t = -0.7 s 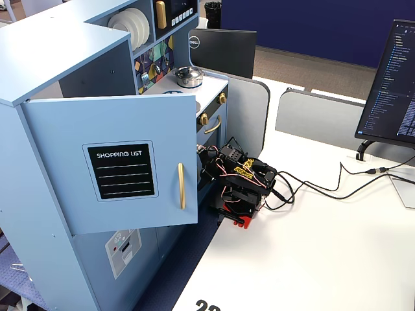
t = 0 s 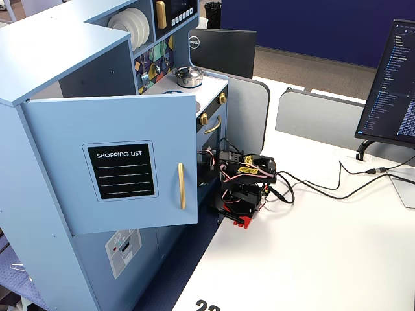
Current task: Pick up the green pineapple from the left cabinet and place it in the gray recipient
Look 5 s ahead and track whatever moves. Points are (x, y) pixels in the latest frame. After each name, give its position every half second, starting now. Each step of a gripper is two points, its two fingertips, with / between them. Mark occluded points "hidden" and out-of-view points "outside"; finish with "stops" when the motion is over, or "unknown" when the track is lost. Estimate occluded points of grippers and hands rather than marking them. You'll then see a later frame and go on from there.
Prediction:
green toy pineapple: hidden hidden hidden hidden hidden hidden (176, 89) (150, 97) hidden hidden hidden
black robot gripper: (169, 176)/(169, 180) (159, 170)/(161, 179) (150, 164)/(154, 178) (136, 165)/(139, 177) (135, 168)/(137, 176) (151, 138)/(151, 145) (172, 86)/(167, 93) (150, 95)/(146, 102) (149, 91)/(145, 106) (161, 120)/(157, 130) (172, 149)/(170, 155)

